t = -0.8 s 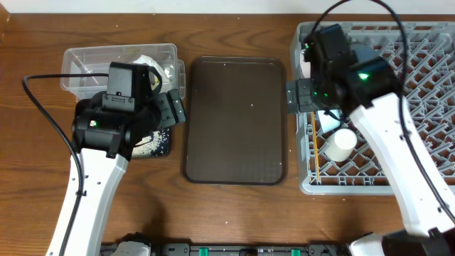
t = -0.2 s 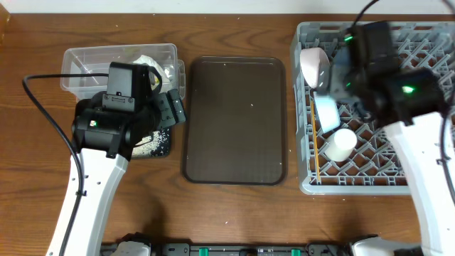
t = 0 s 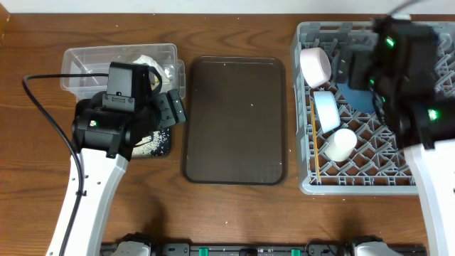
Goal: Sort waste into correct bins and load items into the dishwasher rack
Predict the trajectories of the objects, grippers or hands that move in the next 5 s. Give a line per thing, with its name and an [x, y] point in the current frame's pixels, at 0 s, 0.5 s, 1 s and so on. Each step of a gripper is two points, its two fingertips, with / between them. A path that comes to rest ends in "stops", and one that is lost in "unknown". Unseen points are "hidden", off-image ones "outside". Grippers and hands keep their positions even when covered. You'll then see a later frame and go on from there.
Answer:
robot's left gripper: [146, 114]/[180, 105] [146, 114]/[180, 105] [146, 114]/[180, 105] [146, 114]/[180, 105] [146, 114]/[180, 105] [146, 114]/[179, 105] [112, 102]/[147, 91] [114, 138]/[150, 135] [123, 148]/[157, 147] stops
robot's right gripper: [342, 55]/[389, 57] [344, 116]/[386, 119] [332, 146]/[370, 146] stops

